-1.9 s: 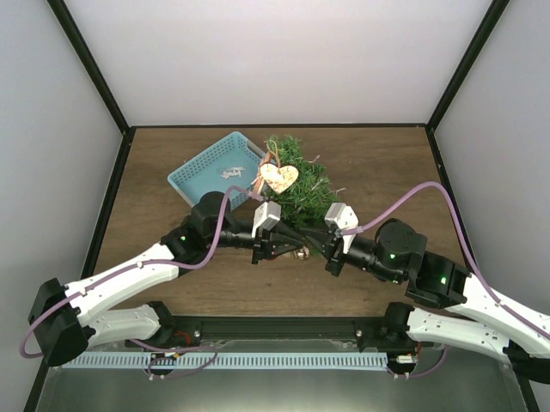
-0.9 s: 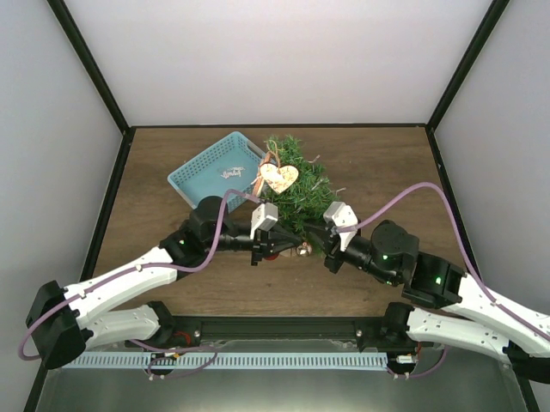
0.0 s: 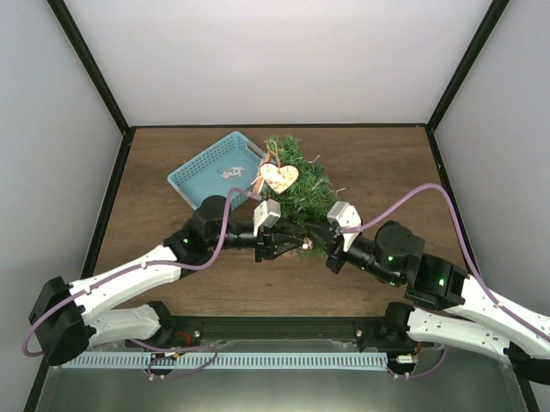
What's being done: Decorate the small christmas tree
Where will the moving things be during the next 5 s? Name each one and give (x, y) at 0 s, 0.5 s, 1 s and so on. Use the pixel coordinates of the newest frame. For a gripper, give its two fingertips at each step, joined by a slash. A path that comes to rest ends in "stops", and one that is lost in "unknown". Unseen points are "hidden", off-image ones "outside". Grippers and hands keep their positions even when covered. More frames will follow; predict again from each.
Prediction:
robot's left gripper: (302, 231)/(304, 243) (304, 236)/(305, 247) (306, 240)/(306, 248) (305, 241)/(305, 246) (304, 243)/(304, 244) (304, 238)/(304, 239) (302, 232)/(302, 233) (301, 229)/(302, 230) (300, 228)/(303, 238) (300, 231)/(301, 255) (308, 237)/(307, 264)

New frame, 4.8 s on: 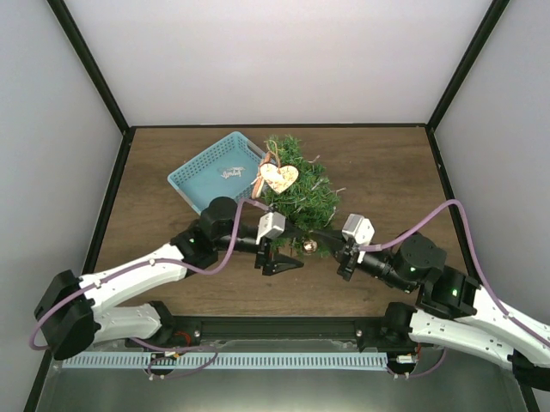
shiny silver bauble: (309, 246) (303, 248) (306, 248) (303, 249) (302, 251) (301, 248) (299, 246) (298, 244) stops
robot's left gripper: (305, 235)/(304, 264) (305, 238)/(303, 261) (302, 237)/(300, 262) (302, 237)/(300, 261) (303, 235)/(300, 260) (304, 236)/(301, 260) (303, 242)/(301, 256) (301, 239)/(302, 250) stops
robot's right gripper: (313, 232)/(313, 232) (308, 231)/(308, 231) (307, 231)/(307, 231) (306, 232)/(306, 232) (304, 232)/(304, 232) (303, 232)/(303, 232) (305, 230)/(305, 230) (303, 226)/(303, 226) (303, 227)/(303, 227) (309, 225)/(309, 225) (308, 225)/(308, 225)

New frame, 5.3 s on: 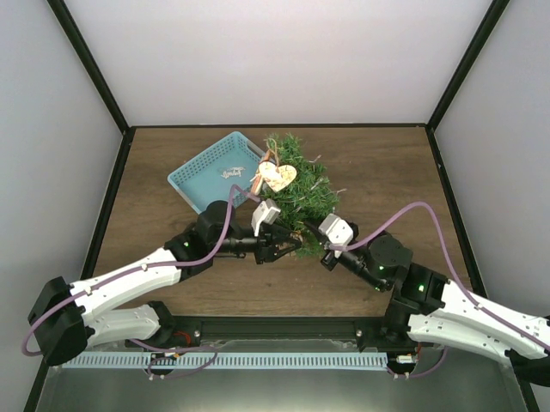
robot's left gripper: (297, 236)/(301, 244) (297, 236)/(301, 244) (297, 238)/(301, 245) (297, 237)/(302, 244) (295, 237)/(300, 244) (294, 237)/(299, 244) (294, 237)/(299, 244) (294, 236)/(299, 243) (293, 237)/(299, 245) (286, 232)/(296, 245) (282, 227)/(294, 240)

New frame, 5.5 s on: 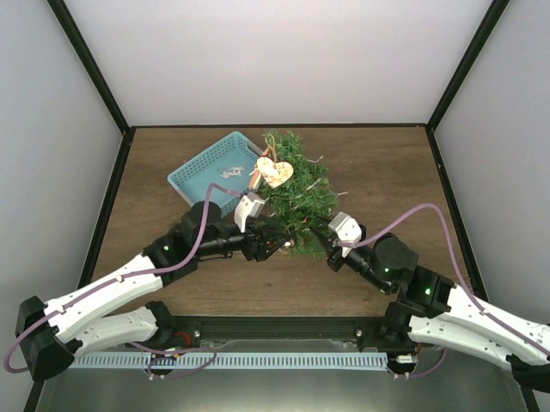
robot's left gripper: (278, 224)/(291, 238) (264, 227)/(277, 241) (198, 189)/(220, 186) (209, 154)/(224, 152) (218, 160)/(235, 166) (220, 171)/(235, 177) (208, 185)/(224, 189) (216, 162)/(231, 168) (212, 165)/(227, 167) (221, 160)/(240, 167) (225, 166)/(240, 174)
robot's right gripper: (311, 227)/(318, 219) (320, 234)/(330, 221) (335, 245)/(360, 209) (351, 232)/(381, 199) (334, 222)/(368, 190) (341, 219)/(377, 186) (348, 221)/(385, 188) (348, 221)/(385, 188) (343, 221)/(379, 189) (346, 222)/(383, 189) (342, 222)/(378, 189)

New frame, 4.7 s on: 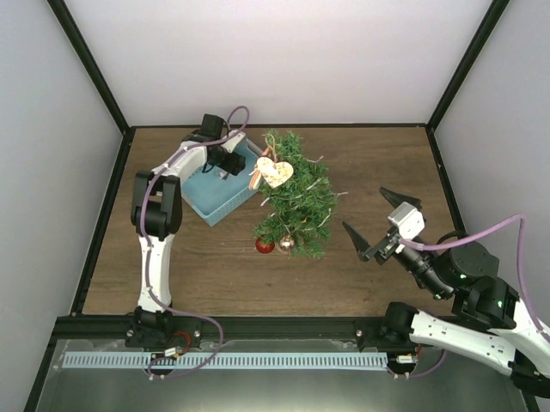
robot's left gripper: (225, 157)/(242, 166) (222, 166)/(236, 174) (219, 170)/(229, 175) (216, 170)/(227, 176) (217, 173)/(230, 180) (215, 171)/(226, 177) (215, 175)/(219, 177) (212, 164)/(223, 172) (218, 166)/(231, 175) (214, 177)/(225, 181) (205, 182)/(217, 183)
robot's right gripper: (344, 222)/(380, 189) (342, 222)/(378, 189) (347, 223)/(384, 190) (347, 223)/(384, 190) (343, 222)/(379, 189) (343, 222)/(379, 189) (342, 222)/(378, 188) (344, 222)/(380, 189) (344, 223)/(380, 189) (349, 224)/(385, 190) (355, 226)/(391, 193)

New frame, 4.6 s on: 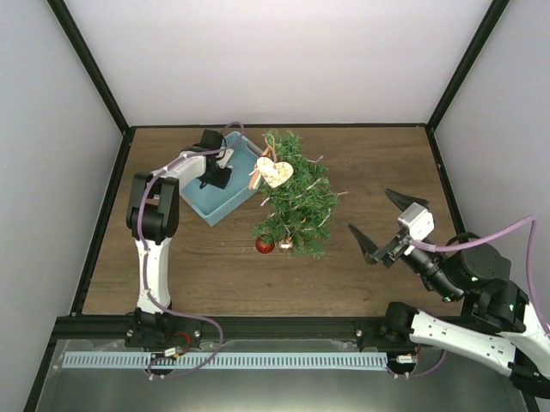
silver lettering ornament: (222, 172) (221, 173) (218, 174) (214, 175) (207, 177) hidden hidden hidden (210, 186) (212, 183) (216, 181)
robot's left gripper: (214, 179)/(224, 182) (205, 180)/(217, 181) (219, 152)/(235, 157) (215, 164)/(228, 170) (205, 170)/(212, 173) (196, 175)/(203, 178) (193, 173)/(202, 177) (199, 180)/(209, 183) (216, 178)/(226, 178) (201, 175)/(219, 180) (201, 183)/(216, 188)
robot's right gripper: (350, 224)/(386, 191) (355, 226)/(391, 193) (354, 225)/(389, 191) (347, 223)/(383, 189) (349, 224)/(385, 190) (361, 227)/(397, 193) (370, 230)/(406, 196) stops

